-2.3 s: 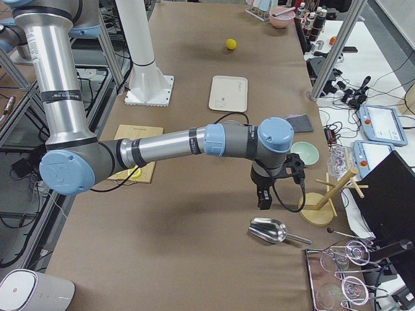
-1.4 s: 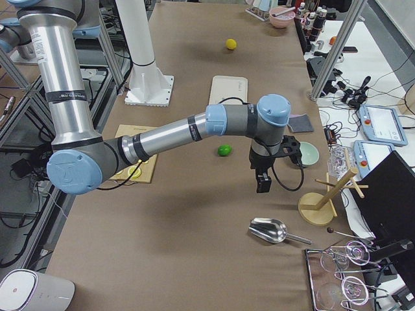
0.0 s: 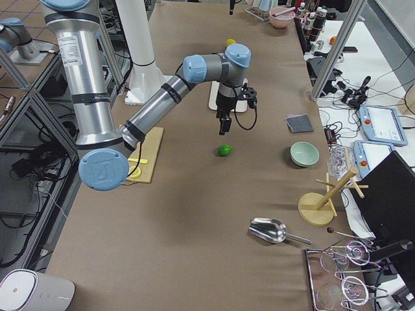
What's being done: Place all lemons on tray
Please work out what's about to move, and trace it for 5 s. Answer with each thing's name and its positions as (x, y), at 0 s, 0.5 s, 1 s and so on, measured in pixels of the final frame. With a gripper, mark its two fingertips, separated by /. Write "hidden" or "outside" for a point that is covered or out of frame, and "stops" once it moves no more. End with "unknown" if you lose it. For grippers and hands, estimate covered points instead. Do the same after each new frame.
robot's left gripper: (232, 8)/(231, 14) (230, 19)/(229, 25) (231, 29)/(232, 35) (235, 35)/(235, 42) (238, 39)/(238, 46) (239, 40)/(239, 46) (237, 39)/(237, 45) (233, 39)/(233, 45) (231, 42)/(232, 48) stops
robot's right gripper: (218, 119)/(221, 134) (220, 124)/(223, 137) (231, 131)/(235, 144) (235, 135)/(239, 148) (238, 139)/(241, 152) (227, 141)/(230, 155) (214, 138)/(215, 151) (215, 138)/(217, 151) (219, 141)/(221, 154) (221, 147)/(223, 159) (223, 147)/(225, 155)

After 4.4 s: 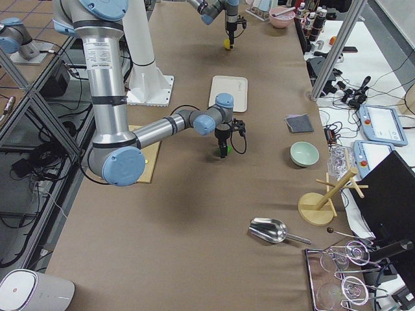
yellow lemon: (229, 44) (228, 42) (227, 41) (229, 43) (233, 47) (237, 52) (231, 66) (227, 75) hidden hidden hidden
green lime: (224, 150) (227, 144) (230, 138) (234, 124) (240, 103) (246, 81) (238, 86) (229, 94) (225, 98) (222, 100) (222, 101)
robot's left gripper: (231, 42)/(232, 48) (231, 42)/(231, 48) (229, 42)/(230, 46) (233, 32)/(234, 38) (243, 28)/(246, 35) (240, 46)/(243, 53) (233, 67)/(235, 75) (226, 76)/(228, 84) (225, 78)/(227, 85) (225, 78)/(227, 85) (225, 74)/(227, 82)
robot's right gripper: (220, 145)/(223, 157) (223, 149)/(224, 158) (225, 143)/(226, 151) (236, 116)/(236, 125) (249, 82)/(249, 89) (246, 75)/(246, 81) (237, 86)/(238, 92) (225, 96)/(225, 102) (222, 100)/(222, 105) (221, 100)/(221, 106) (222, 95)/(222, 104)

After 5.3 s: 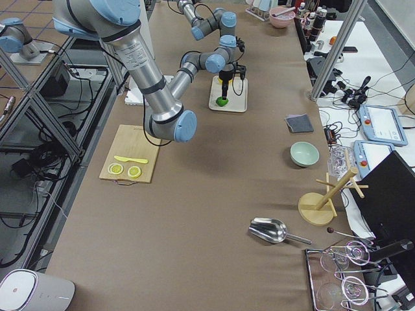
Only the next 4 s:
robot's left gripper: (224, 66)/(227, 74) (233, 35)/(234, 42) (243, 10)/(243, 17) (244, 1)/(242, 8) outside/(237, 1) outside outside outside outside
robot's right gripper: (225, 90)/(224, 100) (228, 84)/(228, 96) (234, 110)/(237, 124) (245, 155)/(251, 173) (241, 189)/(249, 212) (230, 201)/(235, 226) (225, 203)/(230, 229) (227, 200)/(232, 225) (226, 198)/(231, 224)

